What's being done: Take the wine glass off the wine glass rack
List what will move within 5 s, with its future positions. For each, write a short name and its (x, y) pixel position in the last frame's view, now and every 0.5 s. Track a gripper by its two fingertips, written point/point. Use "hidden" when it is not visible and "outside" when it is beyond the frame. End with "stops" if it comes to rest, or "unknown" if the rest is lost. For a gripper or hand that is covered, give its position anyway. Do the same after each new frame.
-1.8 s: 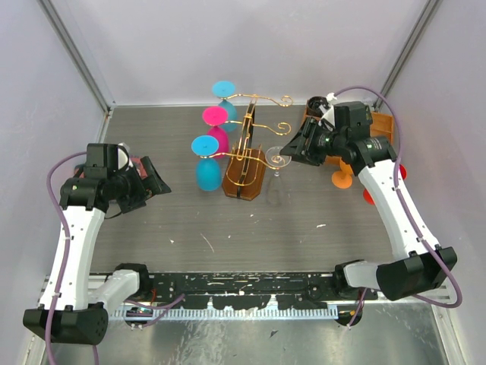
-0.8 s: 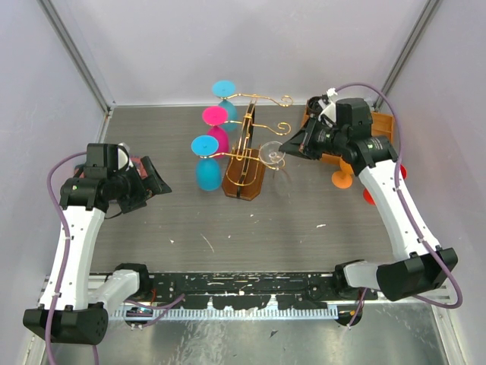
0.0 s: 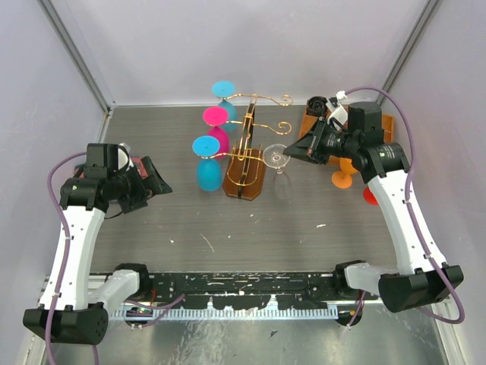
clear champagne flute: (281, 179) (298, 162) (318, 134) (251, 114) (214, 115) (202, 120) (196, 130) (194, 133) (193, 134) (192, 134) (188, 133)
robot's left gripper: (147, 203)/(170, 190) (147, 203)/(170, 189) (142, 194)/(166, 181) (148, 130)/(166, 112) (166, 103)/(170, 78) (187, 107)/(186, 82) (191, 113)/(191, 89) (194, 117)/(193, 96) (196, 120)/(196, 104) stops
robot's right gripper: (285, 152)/(286, 152) (279, 138)/(280, 138) (320, 113)/(320, 113) (258, 105)/(258, 105) (206, 148)/(206, 147) (200, 159)/(201, 158) (202, 168)/(202, 167) (199, 171)/(199, 170) (199, 170)/(199, 169) (199, 171)/(199, 170) (196, 176)/(197, 161)

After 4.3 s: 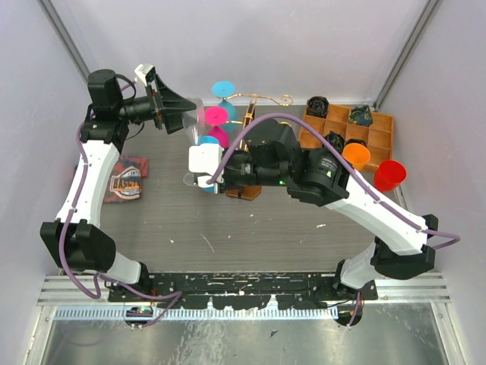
clear champagne flute: (194, 134) (190, 133) (186, 132) (149, 114) (141, 110) (149, 119) (145, 127) stops
robot's left gripper: (196, 120)/(196, 105) (196, 120)/(196, 107) (188, 117)/(187, 105) (134, 99)/(135, 85) (123, 101)/(132, 89) (125, 100)/(139, 93) (123, 110)/(137, 103) (124, 112)/(137, 105) (127, 122)/(148, 112) (126, 123)/(148, 111) (119, 129)/(144, 114)
robot's right gripper: (199, 171)/(199, 170) (197, 172)/(198, 169) (208, 178)/(213, 147) (241, 173)/(253, 143) (248, 178)/(261, 152) (254, 179)/(268, 156) (250, 175)/(264, 153) (251, 171)/(265, 150) (253, 168)/(267, 147) (236, 165)/(260, 137) (224, 140)/(239, 135)

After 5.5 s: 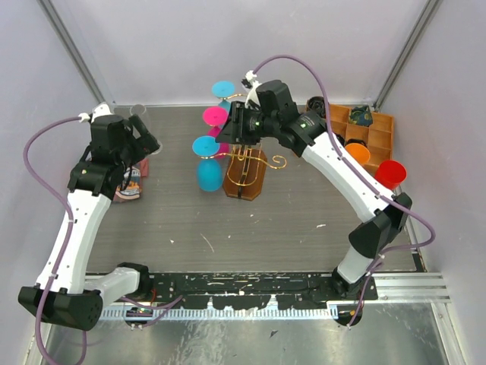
blue plastic wine glass: (208, 166) (204, 166) (209, 162) (212, 163) (217, 162) (224, 150) (227, 132) (194, 145) (191, 146) (184, 147) (180, 148)
robot's left gripper: (129, 153)/(153, 138) (135, 158)/(159, 144) (136, 163)/(160, 149) (137, 164)/(161, 149) (138, 166)/(162, 151) (140, 166)/(163, 152) (143, 158)/(167, 145) (129, 121)/(155, 110) (158, 124)/(179, 115) (167, 131)/(186, 123) (171, 138)/(189, 129)
robot's right gripper: (217, 140)/(227, 141) (215, 146)/(221, 147) (210, 142)/(210, 143) (214, 143)/(214, 143) (215, 144)/(215, 144) (231, 135)/(231, 135) (228, 118)/(228, 118) (189, 170)/(189, 170) (192, 177)/(192, 177) (185, 180)/(185, 179) (181, 181)/(181, 180)

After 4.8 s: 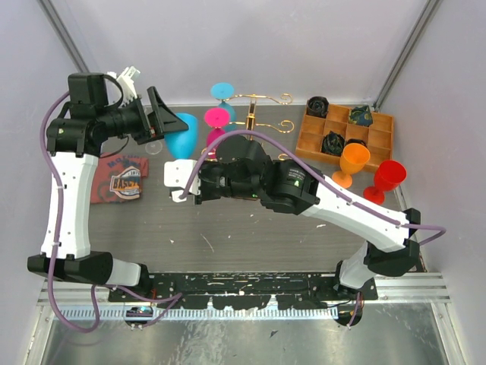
blue plastic wine glass: (181, 148) (180, 150) (172, 156) (159, 160) (152, 149) (155, 150) (157, 152) (157, 155) (160, 162) (159, 167) (157, 169)
robot's left gripper: (169, 135)/(187, 126) (172, 139)/(190, 131) (172, 143)/(188, 137) (143, 153)/(165, 148) (132, 137)/(155, 133) (139, 145)/(161, 142) (142, 146)/(164, 141) (140, 148)/(165, 142) (140, 151)/(166, 143) (139, 153)/(164, 144) (137, 156)/(162, 147)
robot's right gripper: (183, 179)/(183, 178) (180, 182)/(180, 182) (178, 201)/(179, 164) (201, 191)/(211, 150) (206, 190)/(217, 152) (212, 184)/(225, 149) (216, 180)/(230, 146) (220, 179)/(234, 145) (219, 179)/(235, 147) (221, 177)/(242, 147) (223, 176)/(244, 147)

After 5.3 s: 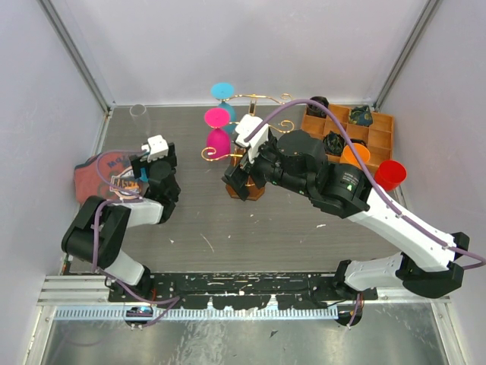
blue plastic wine glass: (156, 170) (156, 173) (172, 179) (178, 174) (182, 168) (188, 157) (186, 153) (175, 148) (177, 154) (172, 159) (162, 167)
robot's left gripper: (134, 157)/(158, 148) (128, 154)/(152, 144) (127, 153)/(151, 143) (150, 156)/(175, 153) (175, 166)/(197, 170) (184, 168)/(184, 168) (171, 166)/(171, 166) (159, 160)/(159, 160) (166, 169)/(166, 169) (164, 173)/(164, 173) (158, 177)/(158, 177)
robot's right gripper: (223, 177)/(244, 147) (224, 177)/(245, 147) (223, 178)/(244, 148) (226, 181)/(246, 152) (238, 177)/(261, 148) (243, 174)/(267, 146) (243, 174)/(267, 146) (243, 176)/(266, 148) stops

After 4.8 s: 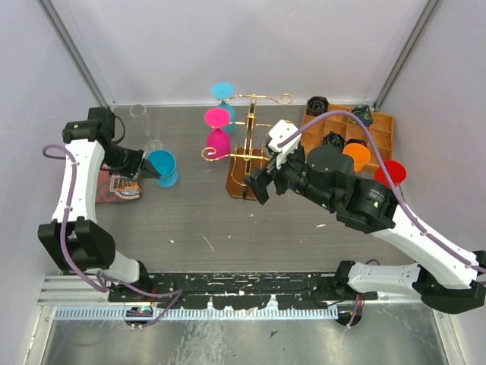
pink plastic wine glass: (218, 135) (218, 135) (218, 135) (218, 135) (218, 135) (218, 135) (218, 135) (217, 136) (220, 131) (229, 127) (230, 115)
robot's left gripper: (158, 177)/(158, 177) (159, 175)/(159, 175) (153, 178)/(156, 166) (145, 179)/(152, 153) (121, 179)/(132, 150) (124, 166)/(142, 143) (125, 161)/(143, 139) stops
robot's right gripper: (244, 177)/(269, 151) (250, 178)/(275, 152) (245, 179)/(270, 153) (239, 173)/(265, 148) (227, 104)/(254, 101) (216, 110)/(236, 110) (214, 110)/(230, 110) (214, 115)/(225, 115) (217, 119)/(218, 119) (229, 116)/(229, 116) (230, 102)/(231, 102)

